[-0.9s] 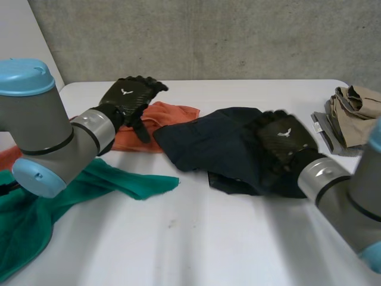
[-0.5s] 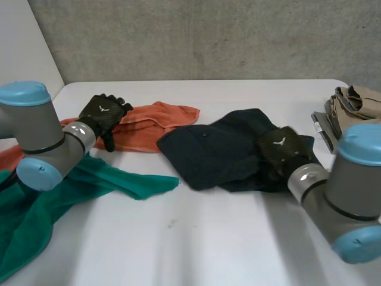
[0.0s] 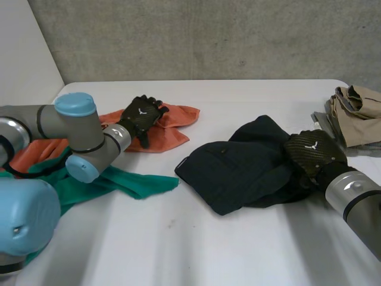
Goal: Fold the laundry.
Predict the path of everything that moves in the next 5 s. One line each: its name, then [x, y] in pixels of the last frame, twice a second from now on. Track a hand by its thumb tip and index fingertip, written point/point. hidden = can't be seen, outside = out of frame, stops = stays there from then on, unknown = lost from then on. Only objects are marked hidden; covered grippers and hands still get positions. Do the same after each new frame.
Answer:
dark navy shorts: [250, 166] [256, 167] [253, 166] [253, 166] [250, 170] [250, 187] [250, 203] [244, 213] [222, 206] [168, 177] [187, 175]
orange towel: [98, 136] [73, 134] [43, 135] [46, 132] stops
green towel: [57, 201] [57, 201] [57, 198] [57, 200] [26, 179] [26, 181] stops
left robot hand: [145, 147]/[167, 110] [110, 116]/[114, 93] [37, 108]/[42, 77] [97, 176]/[107, 150] [4, 126]/[8, 97] [55, 155]/[61, 114] [106, 185]/[113, 132] [128, 199]/[139, 138] [133, 199]/[151, 147] [125, 109]/[136, 85] [214, 191]/[235, 130]
right robot hand: [304, 185]/[285, 154] [297, 189]/[280, 161] [288, 185]/[269, 156] [283, 189]/[264, 159] [266, 194]/[245, 161] [262, 196]/[238, 150] [258, 199]/[232, 140] [249, 190]/[218, 122] [268, 172]/[246, 110] [292, 164]/[276, 105] [297, 160]/[284, 101]

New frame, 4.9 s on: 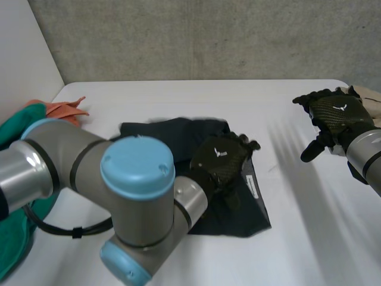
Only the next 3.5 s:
dark navy shorts: [188, 175] [186, 175] [186, 175] [183, 139] [186, 145] [172, 82] [184, 128] [189, 142]
left robot hand: [235, 207]/[258, 147] [130, 128]/[140, 59] [95, 170]/[109, 132] [75, 102]/[80, 89] [91, 108]/[98, 95] [96, 80]/[103, 68] [105, 154]/[119, 126] [117, 194]/[129, 163]
right robot hand: [304, 158]/[293, 101] [269, 166]/[246, 103] [205, 173]/[201, 125] [249, 98]/[233, 71] [265, 98]/[255, 80] [260, 66]/[251, 48] [257, 157]/[244, 136] [255, 182]/[240, 159]

